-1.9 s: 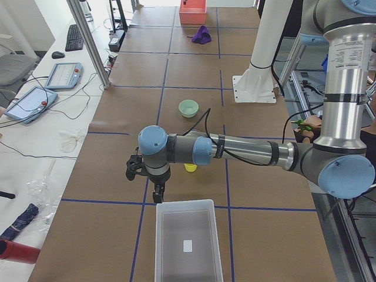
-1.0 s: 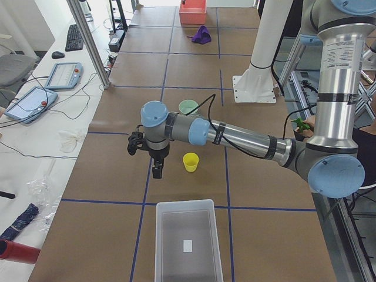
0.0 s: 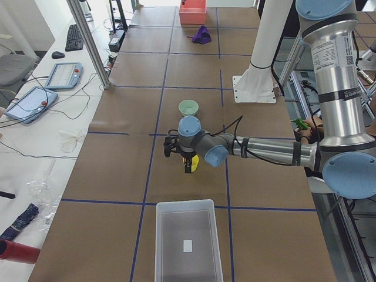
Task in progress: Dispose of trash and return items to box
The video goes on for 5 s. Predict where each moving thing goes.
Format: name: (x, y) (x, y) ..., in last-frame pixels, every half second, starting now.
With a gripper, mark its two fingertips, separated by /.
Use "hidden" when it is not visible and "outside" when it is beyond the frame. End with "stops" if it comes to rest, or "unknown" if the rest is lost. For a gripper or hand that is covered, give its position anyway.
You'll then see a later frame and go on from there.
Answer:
yellow cup: (190, 162) (190, 162) (190, 162) (190, 160) (187, 154) (180, 150) (166, 154) (151, 157) (145, 169) (150, 188) (159, 204)
robot's left gripper: (188, 172)/(188, 155) (190, 175)/(190, 159) (191, 173)/(191, 164) (190, 164)/(190, 164) (189, 158)/(189, 157) (180, 153)/(180, 153) (162, 155)/(162, 154) (145, 161)/(145, 160) (142, 171)/(142, 171) (143, 196)/(143, 196) (155, 211)/(155, 210)
robot's right gripper: (184, 6)/(184, 2) (184, 6)/(184, 2) (183, 6)/(184, 2) (182, 5)/(182, 1) (182, 6)/(183, 2) (188, 17)/(188, 14) (195, 26)/(193, 23) (201, 31)/(198, 27) (203, 32)/(201, 29) (202, 32)/(202, 32) (198, 24)/(198, 24)

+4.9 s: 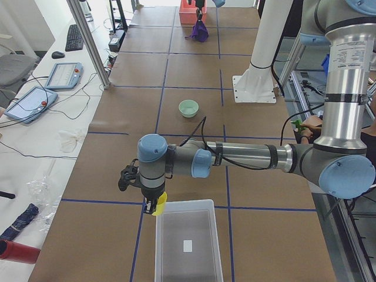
yellow cup: (157, 203) (167, 210) (177, 217) (186, 223) stops
purple cloth: (199, 32) (195, 23) (191, 14) (187, 5) (188, 2) (191, 2) (195, 4) (198, 7) (198, 9) stops
robot's left gripper: (153, 210)/(153, 209) (171, 221)/(171, 220) (181, 228)/(181, 227) (185, 228)/(185, 228) (173, 221)/(178, 207) (157, 199)/(166, 179) (158, 170)/(162, 151) (169, 145)/(171, 128) (178, 129)/(178, 114) (185, 119)/(183, 105) (190, 116)/(187, 104)
robot's right gripper: (199, 26)/(199, 26) (193, 13)/(193, 12) (189, 3)/(189, 3) outside outside outside outside outside outside (193, 0)/outside (192, 5)/(192, 1)

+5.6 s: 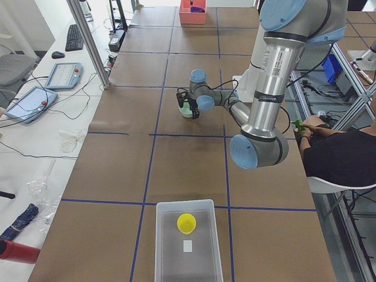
light green bowl: (189, 109) (187, 106) (184, 104) (174, 118) (166, 135) (169, 169) (171, 203) (177, 233) (187, 257) (189, 263) (188, 266)
robot's left gripper: (194, 119)/(191, 109) (192, 116)/(192, 116) (186, 112)/(186, 111) (172, 120)/(172, 119) (163, 141)/(163, 141) (155, 181)/(155, 180) (159, 222)/(159, 222) (177, 252)/(178, 252) (183, 271)/(184, 267) (177, 276)/(182, 253) (163, 239)/(167, 214)
robot's right gripper: (191, 6)/(191, 3) (191, 6)/(191, 3) (191, 6)/(191, 3) (189, 6)/(188, 2) (183, 5)/(183, 1) (182, 3)/outside stops

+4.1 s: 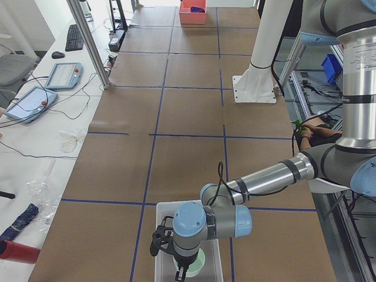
light green bowl: (189, 261) (189, 264) (188, 267) stops
robot's left gripper: (183, 274)/(185, 265) (173, 272)/(179, 246) (161, 230)/(166, 205) (160, 206)/(163, 184) stops

